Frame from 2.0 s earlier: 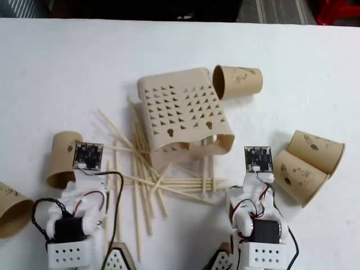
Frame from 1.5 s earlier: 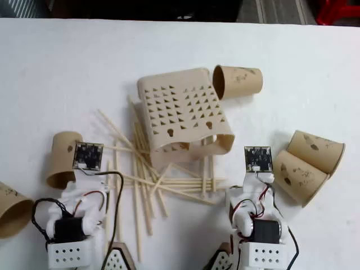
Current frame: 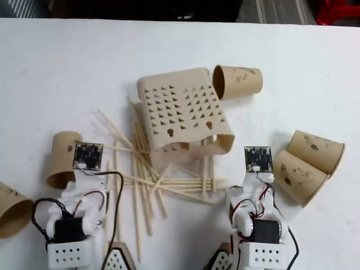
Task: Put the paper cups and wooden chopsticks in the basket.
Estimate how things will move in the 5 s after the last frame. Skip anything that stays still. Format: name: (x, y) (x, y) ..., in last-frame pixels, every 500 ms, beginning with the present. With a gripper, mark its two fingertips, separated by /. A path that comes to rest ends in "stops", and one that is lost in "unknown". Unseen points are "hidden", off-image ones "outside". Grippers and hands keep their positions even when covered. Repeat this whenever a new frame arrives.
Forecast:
beige plastic basket: (183, 115) (183, 115) (183, 115) (183, 115) (182, 113) (178, 101) (177, 90) (180, 85) (183, 80) (187, 75) (186, 73)
right gripper: (250, 190)/(256, 190) (250, 190)/(256, 190) (237, 172)/(251, 160) (225, 153)/(245, 131) (211, 134)/(226, 112) (202, 123)/(210, 112) (200, 111)/(206, 106) (199, 95)/(205, 90) (198, 78)/(203, 74) (183, 73)/(189, 68) (174, 71)/(179, 66)

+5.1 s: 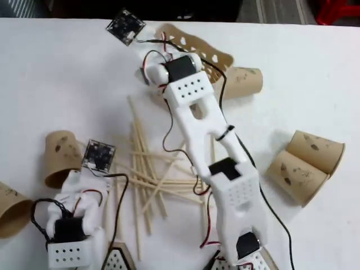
beige plastic basket: (185, 73) (172, 76) (168, 78) (163, 79) stops
brown paper cup: (237, 82) (237, 82) (237, 82) (237, 82) (237, 82) (237, 82) (237, 82) (239, 83) (243, 75) (252, 57) (234, 33)
right gripper: (172, 71)/(177, 65) (160, 72)/(165, 65) (172, 67)/(180, 59) (184, 62)/(196, 53) (203, 61)/(219, 53) (234, 69)/(253, 62) (226, 80)/(244, 75) (235, 80)/(243, 78) (254, 73)/(261, 72) (265, 57)/(272, 56) (254, 37)/(262, 35)

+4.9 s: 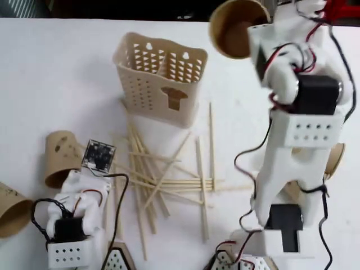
brown paper cup: (241, 31) (206, 43) (177, 51) (176, 46) (180, 70) stops
brown paper cup: (63, 159) (63, 159) (63, 159) (63, 159) (63, 159) (63, 159) (64, 159) (66, 159) (58, 152) (76, 138) (113, 101)
left gripper: (85, 187)/(92, 189) (85, 187)/(92, 189) (85, 187)/(92, 189) (85, 187)/(92, 189) (85, 186)/(92, 189) (75, 170)/(90, 173) (57, 152)/(84, 160) (49, 167)/(73, 187) (46, 161)/(58, 169) (61, 144)/(68, 148) (93, 107)/(99, 110)
right gripper: (261, 35)/(269, 33) (225, 43)/(233, 41) (196, 48)/(203, 45) (194, 43)/(202, 40) (207, 63)/(221, 59) (247, 78)/(265, 77) (260, 107)/(279, 107) (253, 128)/(272, 127) stops

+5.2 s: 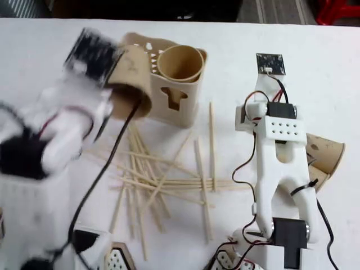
brown paper cup: (128, 82) (158, 52) (174, 65) (181, 64) (183, 64) (180, 67) stops
brown paper cup: (317, 152) (317, 152) (317, 152) (317, 152) (317, 152) (317, 152) (317, 152) (317, 152) (317, 152) (315, 152) (306, 148)
left gripper: (107, 88)/(113, 92) (138, 56)/(145, 60) (156, 64)/(162, 68) (162, 65)/(175, 71) (161, 58)/(181, 62) (147, 40)/(179, 37) (135, 49)/(169, 49) (115, 72)/(151, 77) (94, 90)/(133, 94) (76, 117)/(114, 119) (52, 147)/(92, 137)
right gripper: (254, 129)/(273, 128) (254, 129)/(273, 128) (254, 129)/(273, 128) (253, 130)/(272, 129) (253, 130)/(272, 129) (254, 130)/(273, 129) (263, 129)/(282, 129) (297, 132)/(318, 139) (321, 135)/(344, 150) (323, 144)/(341, 158) (322, 145)/(330, 150)

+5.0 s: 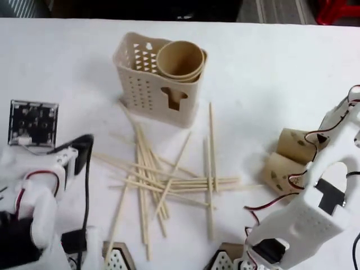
brown paper cup: (306, 148) (313, 126) (264, 66) (222, 35) (195, 43) (192, 42) (192, 42) (192, 42) (192, 42) (189, 44) (184, 51)
brown paper cup: hidden hidden hidden hidden hidden hidden (9, 209) (9, 209) (8, 207) (7, 197) (10, 185)
left gripper: (52, 147)/(92, 137) (37, 159)/(74, 151) (48, 164)/(81, 159) (46, 163)/(80, 156) (45, 162)/(79, 154) (37, 164)/(72, 155) (23, 185)/(51, 193) (8, 201)/(29, 215) (2, 208)/(14, 215) (2, 203)/(9, 206) (2, 195)/(9, 196)
right gripper: (322, 145)/(330, 150) (327, 118)/(335, 121) (280, 63)/(287, 60) (237, 40)/(244, 35) (203, 48)/(213, 41) (185, 66)/(217, 45) (189, 85)/(225, 65) (193, 95)/(229, 79) (193, 83)/(236, 69) (189, 58)/(233, 55) (177, 41)/(217, 44)

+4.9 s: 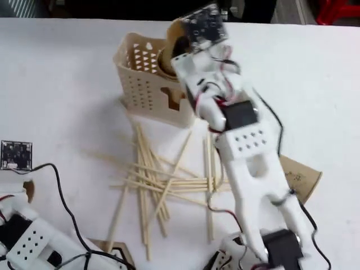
brown paper cup: (185, 46) (180, 63) stops
brown paper cup: (8, 187) (13, 177) (22, 162) (44, 143) (54, 141) (54, 143) (66, 130) (105, 100) (148, 66) (164, 54) (173, 61)
brown paper cup: (292, 178) (292, 178) (292, 178) (292, 178) (292, 178) (290, 175) (287, 170) stops
left gripper: (2, 196)/(8, 197) (1, 188)/(8, 190) (6, 175)/(13, 176) (22, 158)/(29, 158) (30, 156)/(37, 155) (30, 157)/(37, 156) (40, 139)/(47, 142) (76, 99)/(82, 109) (124, 69)/(131, 72) (141, 57)/(148, 60) (150, 62)/(157, 65)
right gripper: (181, 39)/(222, 47) (200, 62)/(238, 56) (260, 105)/(295, 102) (291, 148)/(320, 159) (296, 169)/(321, 184) (300, 174)/(315, 186) (300, 170)/(307, 175) (300, 168)/(307, 172) (297, 170)/(304, 174) stops

